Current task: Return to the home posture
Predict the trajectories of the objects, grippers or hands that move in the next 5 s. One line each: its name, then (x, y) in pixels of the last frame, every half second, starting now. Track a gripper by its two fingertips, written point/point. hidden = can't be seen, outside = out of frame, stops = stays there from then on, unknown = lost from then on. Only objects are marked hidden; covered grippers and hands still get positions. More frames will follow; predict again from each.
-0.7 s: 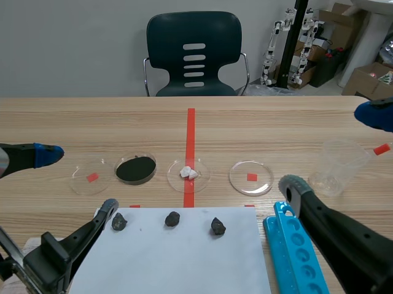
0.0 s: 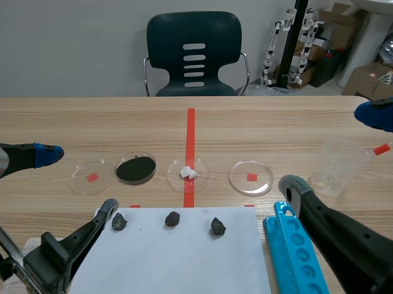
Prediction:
left gripper: (112, 202)/(62, 153) (112, 202)/(62, 153) (113, 200)/(63, 151) (115, 196)/(65, 147) (117, 195)/(67, 146) (118, 207)/(67, 157) (119, 215)/(68, 166) stops

